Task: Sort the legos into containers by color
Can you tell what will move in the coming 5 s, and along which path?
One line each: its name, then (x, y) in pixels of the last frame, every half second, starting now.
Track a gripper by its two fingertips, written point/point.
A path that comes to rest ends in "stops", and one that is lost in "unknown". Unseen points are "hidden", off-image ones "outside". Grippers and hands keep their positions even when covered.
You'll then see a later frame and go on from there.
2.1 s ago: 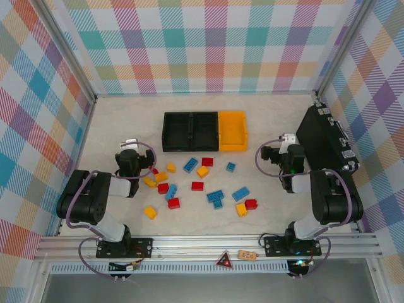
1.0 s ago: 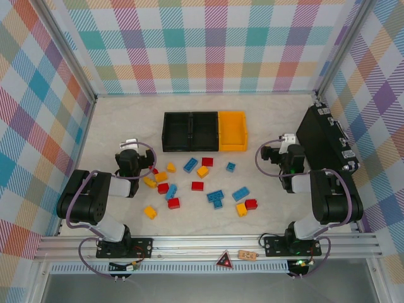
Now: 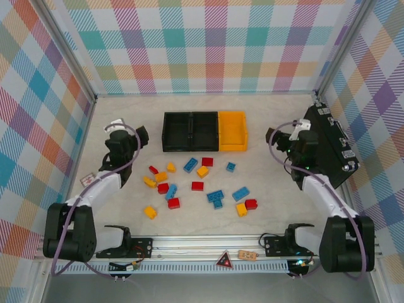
small blue square brick: (231, 167) (231, 167) (231, 167) (231, 167) (231, 167) (231, 161) (230, 141) (232, 138) (228, 139) stops
robot's left gripper: (117, 137)/(138, 129) (134, 152)/(147, 142) (154, 178)/(169, 171) (160, 183)/(175, 177) (161, 187)/(177, 181) (163, 187)/(179, 181) (168, 188)/(183, 183) stops
robot's right gripper: (272, 130)/(293, 134) (255, 140)/(268, 148) (230, 163)/(246, 167) (226, 162)/(238, 165) (228, 166)/(236, 167) (230, 162)/(235, 163) (227, 131)/(233, 132) (231, 137)/(237, 138) (228, 135)/(238, 137) (230, 146)/(241, 147) (237, 168)/(250, 170)

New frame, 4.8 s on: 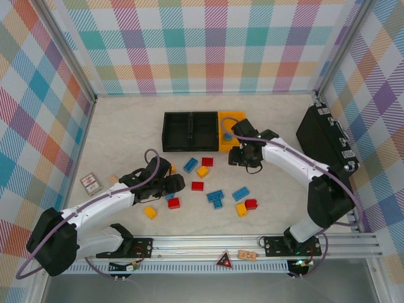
red square brick: (251, 204) (251, 204) (251, 204) (250, 200) (250, 196) (249, 192) (224, 157) (210, 142) (203, 137) (201, 140) (200, 142)
robot's left gripper: (168, 188)/(181, 184) (171, 188)/(184, 184) (173, 190)/(186, 186) (176, 189)/(190, 185) (177, 189)/(190, 185) (175, 188)/(188, 185) (166, 186)/(180, 182) (162, 187)/(175, 183) (160, 189)/(174, 184) (160, 189)/(174, 184) (173, 187)/(186, 184)
robot's right gripper: (234, 161)/(246, 163) (241, 180)/(255, 182) (246, 195)/(261, 198) (247, 201)/(261, 204) (251, 202)/(260, 204) (242, 182)/(251, 184) (216, 148)/(224, 149) (200, 135)/(208, 135) (200, 134)/(210, 134) (200, 133)/(212, 133) (214, 153)/(226, 152)

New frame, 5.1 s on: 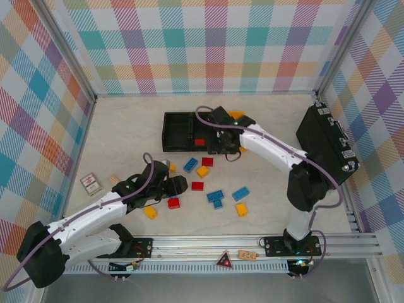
yellow square brick: (241, 210) (241, 210) (241, 210) (241, 210) hidden hidden hidden hidden (182, 134) stops
robot's left gripper: (172, 187)/(185, 184) (185, 191)/(197, 189) (185, 193)/(198, 191) (184, 192)/(196, 189) (171, 190)/(185, 186) (148, 195)/(163, 189) (147, 196)/(161, 190) (150, 196)/(165, 190) (161, 194)/(175, 189) (173, 192)/(186, 189) (176, 194)/(190, 191)
robot's right gripper: (213, 150)/(224, 150) (237, 187)/(250, 186) (237, 210)/(250, 208) (237, 210)/(244, 209) (218, 187)/(224, 186) (184, 153)/(190, 152) (176, 137)/(183, 136) (177, 139)/(188, 137) (198, 149)/(212, 148) (226, 174)/(244, 178) (233, 188)/(249, 195)

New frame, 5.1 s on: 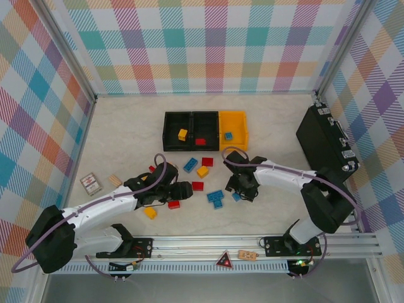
long blue brick: (241, 194) (239, 194) (233, 150) (236, 137) stops
yellow square brick: (150, 212) (150, 212) (150, 212) (150, 212) (150, 212) (150, 212) (150, 212) (150, 212) (152, 205) (154, 195) (163, 173)
robot's left gripper: (176, 194)/(190, 191) (176, 195)/(190, 192) (178, 192)/(192, 189) (187, 180)/(200, 177) (186, 181)/(200, 178) (177, 181)/(191, 178) (153, 191)/(168, 186) (138, 213)/(153, 205) (145, 212)/(152, 208) (147, 198)/(153, 194) (158, 165)/(164, 162)
robot's right gripper: (232, 190)/(245, 197) (234, 190)/(240, 193) (231, 147)/(236, 149) (233, 135)/(239, 135) (233, 133)/(242, 133) (233, 133)/(242, 133) (221, 153)/(232, 154) (208, 178)/(218, 178) (199, 185)/(208, 185) (199, 188)/(208, 187) (200, 181)/(210, 181)

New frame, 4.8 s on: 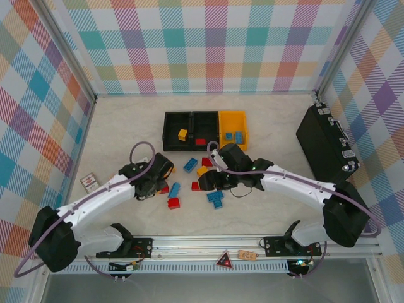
yellow square brick: (157, 189) (170, 154) (174, 145) (175, 141) (175, 141) (175, 141) (175, 141) (175, 141) (175, 141) (175, 141) hidden
small red brick: hidden (153, 170) (153, 170) (153, 170) (153, 170) (153, 170) (153, 170) (154, 170) (155, 169) (162, 158) hidden
robot's left gripper: (150, 186)/(156, 183) (163, 152)/(169, 150) (170, 140)/(176, 138) (172, 137)/(178, 135) (169, 136)/(180, 133) (158, 146)/(170, 143) (145, 167)/(157, 162) (149, 170)/(158, 166) (152, 169)/(154, 168) (161, 155)/(163, 154) (190, 141)/(192, 140)
robot's right gripper: (200, 186)/(209, 185) (202, 178)/(212, 178) (204, 164)/(215, 165) (204, 165)/(215, 166) (204, 165)/(215, 166) (206, 169)/(217, 170) (205, 174)/(215, 174) (204, 174)/(214, 175) (204, 174)/(214, 175) (207, 172)/(217, 173) (220, 165)/(231, 167)

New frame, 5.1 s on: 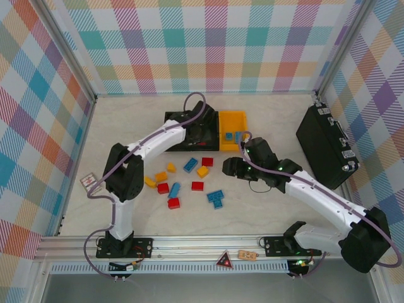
long curved yellow brick: (150, 182) (150, 182) (150, 182) (150, 182) (150, 182) (150, 182) (149, 182) (149, 182) (149, 182) (148, 181) (155, 154)
robot's left gripper: (199, 138)/(201, 138) (204, 137)/(206, 136) (202, 136)/(210, 134) (195, 134)/(203, 132) (167, 154)/(177, 151) (140, 175)/(153, 167) (141, 184)/(150, 178) (143, 182)/(147, 179) (144, 180)/(148, 178) (143, 179)/(147, 177) (151, 149)/(153, 148)
robot's right gripper: (224, 168)/(235, 170) (226, 169)/(237, 171) (227, 169)/(237, 172) (226, 170)/(237, 172) (216, 174)/(228, 175) (197, 176)/(210, 175) (197, 176)/(209, 175) (198, 176)/(210, 175) stops

